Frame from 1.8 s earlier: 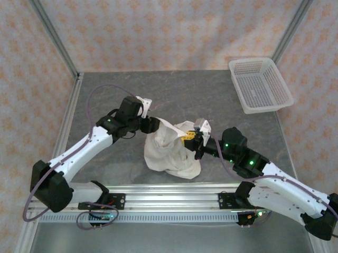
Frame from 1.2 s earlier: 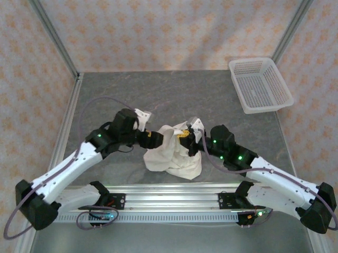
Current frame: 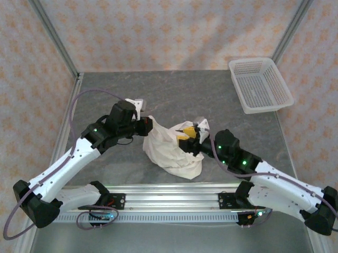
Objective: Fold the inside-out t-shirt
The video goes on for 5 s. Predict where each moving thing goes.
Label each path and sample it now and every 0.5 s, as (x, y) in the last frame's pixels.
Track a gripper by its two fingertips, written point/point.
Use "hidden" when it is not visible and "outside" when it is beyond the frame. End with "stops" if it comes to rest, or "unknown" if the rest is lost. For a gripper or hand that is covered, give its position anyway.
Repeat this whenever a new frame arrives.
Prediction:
white t-shirt: (172, 148) (172, 148) (172, 147) (170, 135) (167, 98) (175, 107) (180, 137) (176, 152) stops
robot's left gripper: (152, 122)/(152, 122) (149, 124)/(149, 124) (144, 122)/(144, 122) (137, 117)/(137, 117) (118, 47)/(118, 47) (141, 62)/(141, 62) (120, 139)/(122, 138) (127, 130)/(140, 128) (141, 137)/(154, 137) (150, 143)/(164, 141) (161, 138)/(161, 138)
robot's right gripper: (177, 136)/(184, 131) (161, 134)/(168, 128) (178, 130)/(183, 128) (187, 131)/(187, 131) (200, 58)/(200, 58) (215, 38)/(215, 38) (149, 108)/(156, 108) (173, 120)/(185, 119) (170, 130)/(170, 130) (166, 121)/(166, 121) (175, 120)/(175, 120)

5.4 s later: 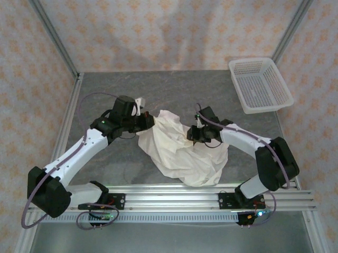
robot's left gripper: (154, 121)/(154, 121) (151, 130)/(151, 130) (136, 131)/(136, 131) (131, 123)/(141, 124) (150, 131)/(159, 135) (161, 127)/(161, 127) (158, 126)/(158, 126) (160, 128)/(160, 128) (151, 128)/(151, 128) (135, 125)/(149, 128) (156, 137)/(163, 136)
robot's right gripper: (189, 137)/(193, 137) (171, 134)/(180, 124) (163, 127)/(163, 127) (163, 126)/(163, 126) (162, 123)/(162, 123) (166, 116)/(166, 116) (179, 122)/(186, 121) (163, 134)/(173, 126) (161, 135)/(161, 135) (169, 126)/(169, 126) (168, 120)/(168, 120)

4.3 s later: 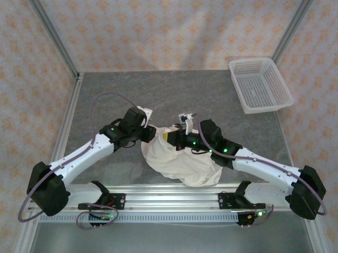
robot's left gripper: (148, 129)/(153, 130) (142, 127)/(151, 128) (162, 137)/(172, 135) (164, 126)/(164, 126) (165, 129)/(165, 129) (165, 135)/(165, 135) (163, 135)/(163, 135) (154, 138)/(157, 138) (148, 127)/(160, 131) (154, 139)/(166, 145) (152, 140)/(164, 143)
robot's right gripper: (164, 134)/(164, 134) (169, 121)/(169, 121) (168, 120)/(168, 120) (188, 114)/(190, 116) (191, 121)/(198, 124) (173, 127)/(180, 129) (174, 124)/(174, 124) (186, 97)/(186, 97) (183, 112)/(188, 115) (169, 141)/(176, 145) (167, 135)/(167, 135)

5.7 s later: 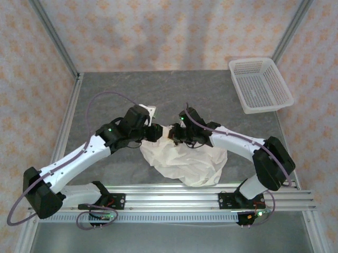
robot's left gripper: (160, 130)/(162, 130) (160, 140)/(166, 141) (166, 134)/(166, 134) (166, 129)/(166, 129) (162, 123)/(162, 123) (145, 128)/(153, 126) (139, 137)/(147, 135) (153, 140)/(157, 140) (151, 133)/(151, 133) (158, 142)/(163, 142) (160, 140)/(160, 140)
robot's right gripper: (169, 136)/(169, 136) (170, 137)/(170, 137) (179, 139)/(182, 140) (176, 137)/(183, 134) (165, 140)/(166, 140) (160, 145)/(160, 144) (164, 144)/(164, 144) (163, 147)/(163, 147) (169, 148)/(169, 148) (171, 148)/(171, 148) (172, 147)/(172, 147)

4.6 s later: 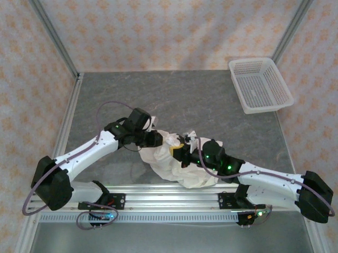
white t-shirt: (180, 158) (180, 158) (179, 158) (179, 158) (179, 158) (179, 158) (193, 152) (200, 150) (199, 151) (178, 130) (149, 120)
robot's left gripper: (159, 142)/(162, 142) (160, 135)/(160, 135) (155, 126)/(155, 126) (155, 128)/(155, 128) (154, 128)/(154, 128) (154, 128)/(154, 128) (194, 130)/(194, 130) (155, 114)/(172, 119) (114, 124)/(133, 124) (111, 123)/(130, 123) (108, 121)/(128, 121)
robot's right gripper: (171, 148)/(171, 148) (175, 148)/(176, 147) (176, 152)/(182, 147) (163, 133)/(172, 130) (178, 131)/(185, 129) (195, 140)/(200, 140) (221, 121)/(221, 121) (235, 124)/(242, 129) (155, 127)/(168, 122) (150, 98)/(150, 98) (171, 105)/(171, 105)

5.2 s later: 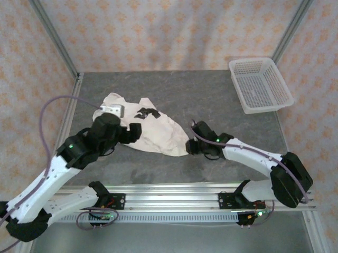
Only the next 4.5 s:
robot's left gripper: (118, 124)/(137, 125) (121, 137)/(138, 132) (109, 143)/(126, 135) (129, 145)/(144, 139) (143, 137)/(149, 127) (143, 137)/(143, 137) (148, 130)/(155, 126) (158, 129)/(158, 129) (146, 143)/(146, 143) (143, 145)/(143, 145)
robot's right gripper: (188, 146)/(193, 145) (162, 138)/(172, 132) (151, 135)/(151, 135) (151, 123)/(151, 123) (148, 124)/(149, 124) (157, 117)/(157, 117) (159, 115)/(159, 115) (159, 114)/(161, 115) (168, 117)/(171, 119) (145, 133)/(156, 133)

